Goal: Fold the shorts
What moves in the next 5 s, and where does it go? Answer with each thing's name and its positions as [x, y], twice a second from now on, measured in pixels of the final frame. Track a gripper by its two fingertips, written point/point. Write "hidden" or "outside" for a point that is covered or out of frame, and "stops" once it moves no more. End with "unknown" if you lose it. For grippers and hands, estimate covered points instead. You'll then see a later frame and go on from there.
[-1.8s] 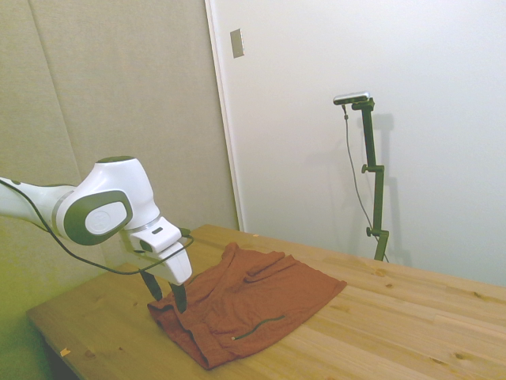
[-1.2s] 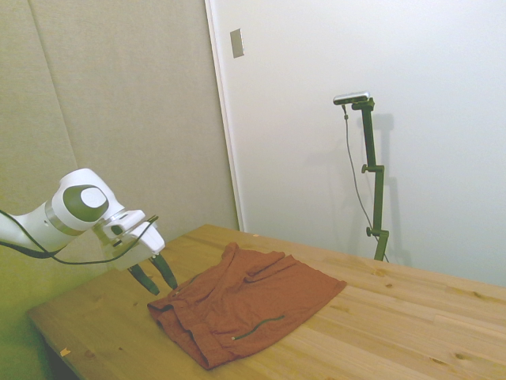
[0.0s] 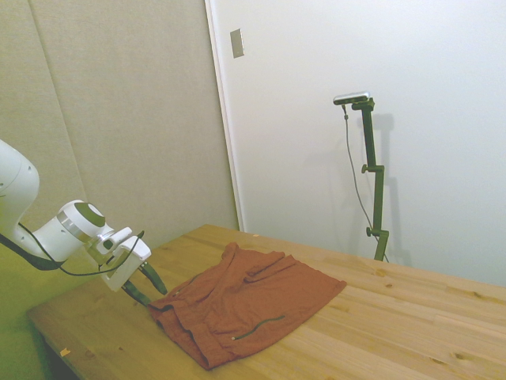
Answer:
rust-red shorts: [243, 303] [243, 303] [242, 304] [241, 305] [237, 307] [237, 308] [241, 309] [245, 312] [248, 314] stops
gripper: [165, 292]/[152, 304] [166, 294]/[153, 306] [163, 303]/[155, 310] [155, 313]/[154, 315] [138, 322]/[138, 322] [148, 289]/[148, 289] [180, 285]/[180, 285] [192, 307]/[192, 307] [221, 351]/[221, 351] [225, 335]/[216, 328] [204, 288]/[189, 295]

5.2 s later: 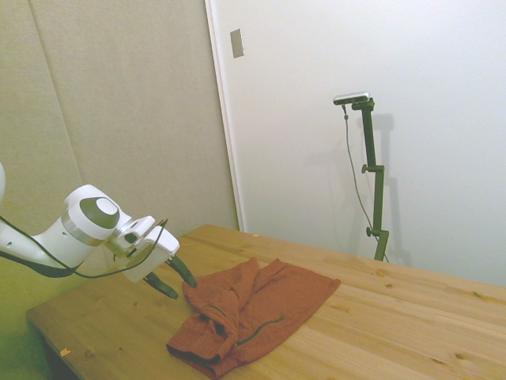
gripper: [191, 284]/[174, 294] [184, 283]/[168, 295] [195, 281]/[179, 292] [207, 279]/[192, 290] [213, 276]/[197, 287] [216, 273]/[200, 282] [215, 271]/[199, 280] [210, 275]/[199, 280] [204, 279]/[200, 281] [207, 277]/[207, 277] [241, 261]/[241, 261]

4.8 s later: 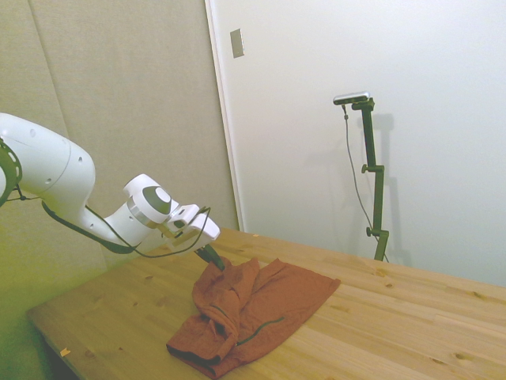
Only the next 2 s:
gripper: [224, 266]/[224, 266] [267, 254]/[267, 254] [294, 248]/[294, 248] [325, 266]/[325, 266] [340, 265]/[335, 265]

